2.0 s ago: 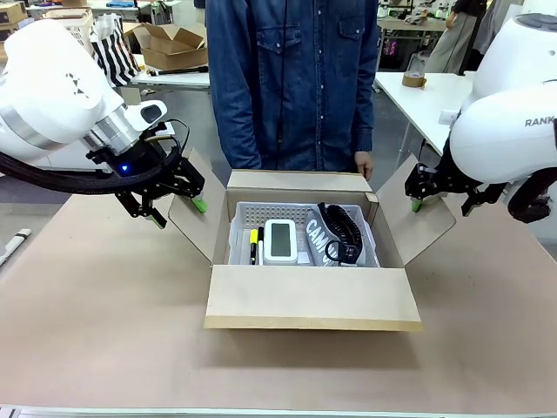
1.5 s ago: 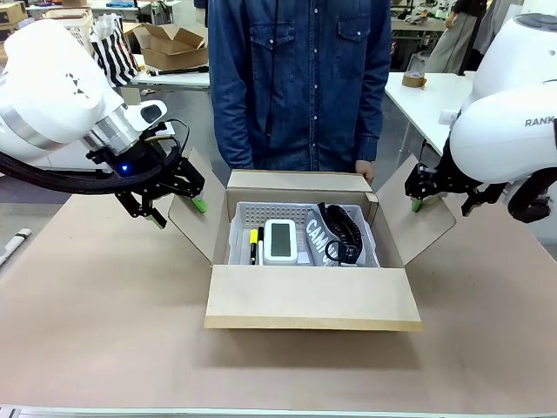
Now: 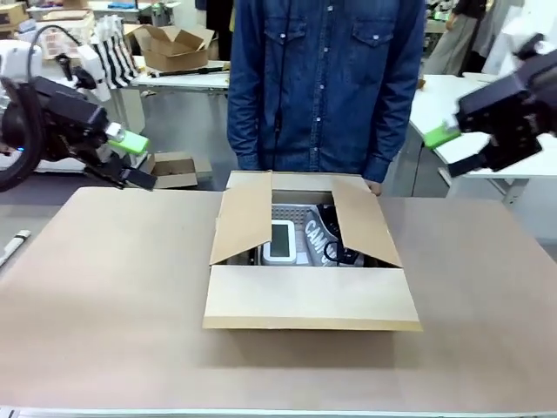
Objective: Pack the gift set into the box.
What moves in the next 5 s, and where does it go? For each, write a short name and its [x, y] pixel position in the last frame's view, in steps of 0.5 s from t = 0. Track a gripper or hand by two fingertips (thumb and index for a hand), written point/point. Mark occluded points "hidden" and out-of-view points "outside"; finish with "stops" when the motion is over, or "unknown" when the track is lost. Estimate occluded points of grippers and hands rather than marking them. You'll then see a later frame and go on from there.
brown cardboard box: [308, 247] [308, 247] [308, 247] [308, 247] [308, 247] [306, 247] [305, 247] [305, 247] [300, 257] [294, 262] [292, 259]
hand on the left: outside [238, 160]/[237, 169] [242, 179]/[240, 204] [228, 184]/[241, 210] [214, 208]/[217, 241] [202, 238]/[203, 272] [252, 234]/[247, 266] [272, 235]/[259, 274] [258, 223]/[232, 252] [251, 207]/[218, 226] [260, 195]/[230, 210]
hand on the right: [368, 191]/[375, 195] [377, 158]/[375, 165] [360, 183]/[354, 190] [374, 178]/[359, 196] [341, 184]/[348, 204] [314, 191]/[339, 210] [318, 193]/[339, 210] [314, 188]/[341, 206] [323, 211]/[351, 223] [332, 231]/[358, 243] [333, 229]/[358, 250]

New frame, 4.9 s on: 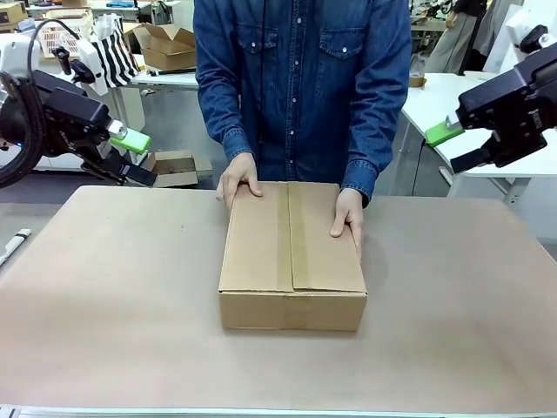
hand on the right: [334, 234]/[359, 256] [329, 207]/[351, 225] [328, 196]/[348, 212] stops
robot's left gripper: [148, 149]/[157, 180] [148, 149]/[157, 180] [148, 149]/[157, 180] [148, 149]/[157, 180] [148, 149]/[157, 180] [150, 150]/[158, 180] [193, 197]/[198, 176] [191, 196]/[203, 168] [201, 196]/[210, 167] [234, 233]/[241, 199] [249, 255]/[251, 225]
robot's right gripper: [453, 169]/[429, 140] [453, 169]/[429, 140] [453, 169]/[429, 140] [453, 169]/[429, 140] [453, 169]/[429, 140] [453, 168]/[429, 140] [393, 150]/[387, 152] [374, 160]/[398, 184] [364, 151]/[377, 190] [321, 195]/[333, 231] [314, 208]/[325, 241]

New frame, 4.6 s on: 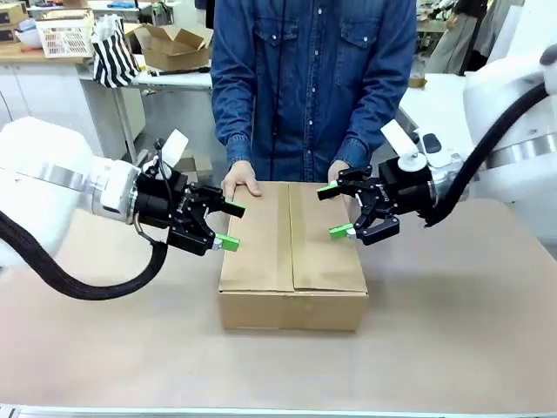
roll of brown packing tape: [414, 80] [414, 80] [414, 80] [414, 80] [414, 80] [414, 80] [414, 80] [414, 80] [423, 73] [391, 70] [348, 87]
hand on the left: [259, 195]/[229, 213] [259, 195]/[229, 212] [259, 195]/[229, 211] [259, 195]/[229, 211] [256, 193]/[229, 210] [287, 186]/[272, 198] outside [346, 168]/[343, 175] [367, 149]/[363, 157] [369, 98]/[367, 111] [341, 74]/[341, 88]
hand on the right: [329, 197]/[349, 212] [329, 197]/[349, 211] [329, 197]/[349, 210] [329, 197]/[349, 210] [331, 195]/[348, 206] [345, 182]/[345, 192] [378, 132]/[372, 139] [405, 89]/[411, 94] [421, 70]/[432, 69] [390, 73]/[393, 77] [348, 87]/[347, 101]
robot's left gripper: [240, 245]/[246, 212] [249, 254]/[251, 223] [253, 266]/[256, 233] [254, 268]/[260, 238] stops
robot's right gripper: [317, 199]/[329, 235] [316, 209]/[326, 242] [321, 227]/[327, 258] stops

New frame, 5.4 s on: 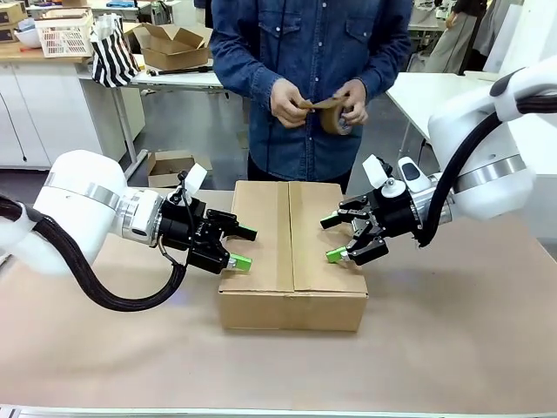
roll of brown packing tape: [336, 116] [323, 121] [310, 125] [303, 150] [300, 159] [298, 161] [296, 156] [294, 160] [293, 172] [296, 189] [312, 182]
hand on the left: [310, 104]/[306, 112] [307, 153]/[302, 162] [304, 202]/[298, 211] [302, 285]/[296, 295] [296, 311]/[285, 329] [315, 305]/[294, 324] [328, 298]/[302, 316] [318, 254]/[300, 278] [305, 180]/[298, 211] [305, 155]/[301, 181] [298, 166]/[294, 183]
hand on the right: [336, 97]/[342, 116] [322, 101]/[332, 121] [307, 105]/[321, 126] [300, 139]/[314, 153] [298, 153]/[312, 165] [297, 156]/[311, 167] [295, 152]/[308, 163] [295, 156]/[305, 166] [296, 169]/[302, 177] [300, 176]/[307, 188] [310, 168]/[321, 183]

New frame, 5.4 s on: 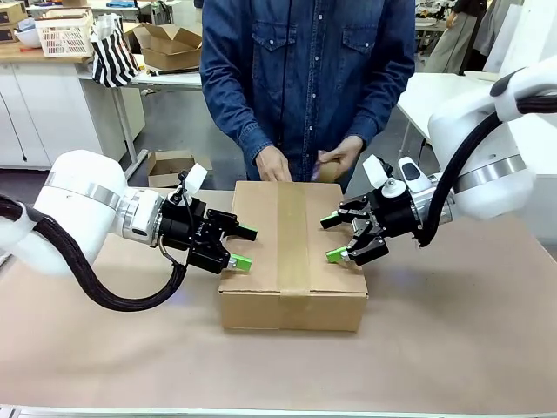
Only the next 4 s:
roll of brown packing tape: [326, 172] [359, 192] [353, 191] [357, 192] [357, 195] [354, 203] [357, 206] hidden hidden
hand on the right: [319, 159]/[333, 176] [351, 187]/[360, 193] [344, 187]/[355, 192] [348, 191]/[360, 193] [347, 189]/[358, 193] [345, 192]/[355, 197] stops
robot's left gripper: [253, 266]/[258, 237] [253, 266]/[258, 237] [253, 266]/[258, 237] [253, 266]/[258, 237] [253, 266]/[258, 237] [256, 263]/[261, 236] [252, 218]/[253, 214] [189, 173]/[189, 194] [121, 146]/[137, 175]
robot's right gripper: [320, 228]/[326, 258] [320, 228]/[326, 258] [320, 228]/[326, 258] [320, 228]/[326, 258] [320, 228]/[326, 258] [321, 226]/[325, 253] [346, 222]/[342, 224] [431, 190]/[437, 169] [463, 206]/[476, 182]

